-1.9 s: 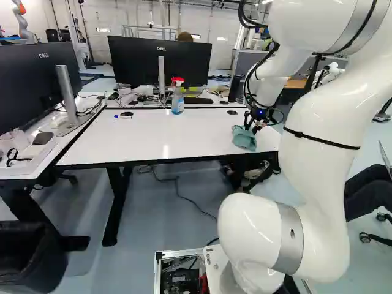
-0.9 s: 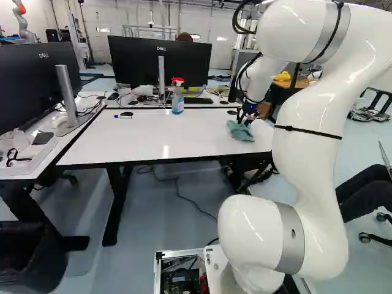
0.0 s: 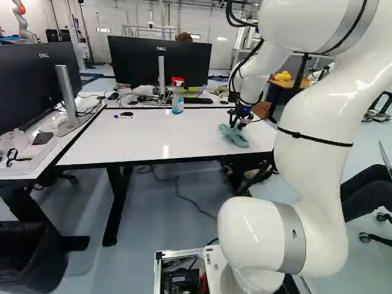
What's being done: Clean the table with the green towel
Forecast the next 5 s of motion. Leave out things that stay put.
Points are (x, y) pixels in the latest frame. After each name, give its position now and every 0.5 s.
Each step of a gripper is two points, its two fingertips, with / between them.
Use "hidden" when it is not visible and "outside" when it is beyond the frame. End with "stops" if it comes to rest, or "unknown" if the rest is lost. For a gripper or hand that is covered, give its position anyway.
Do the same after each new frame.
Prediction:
green towel: (234, 135) (237, 136) (239, 135) (235, 133) (232, 132) (227, 131) (222, 130) (220, 135) (219, 137) (216, 131) (207, 130)
robot's right gripper: (231, 132)/(235, 132) (236, 135)/(240, 136) (239, 131)/(243, 132) (234, 128)/(238, 128) (229, 128)/(233, 129) (226, 125)/(230, 125) (221, 123)/(224, 124) (218, 128)/(222, 128) (218, 129)/(222, 130) (214, 123)/(218, 124) (205, 123)/(209, 123)

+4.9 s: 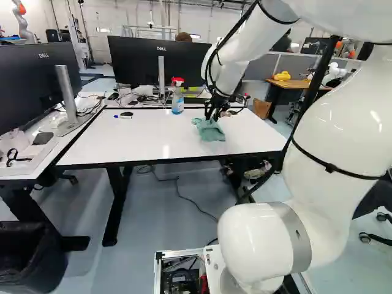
green towel: (209, 130) (201, 130) (200, 134) (199, 138) stops
robot's right gripper: (207, 123)/(211, 123) (199, 123)/(203, 123) (195, 123)/(206, 123) (189, 120)/(213, 122) (184, 123)/(210, 124) (182, 126)/(209, 127) (182, 127)/(209, 128) (184, 128)/(210, 128) (187, 129)/(212, 129) (190, 131)/(216, 131) (194, 132)/(220, 132)

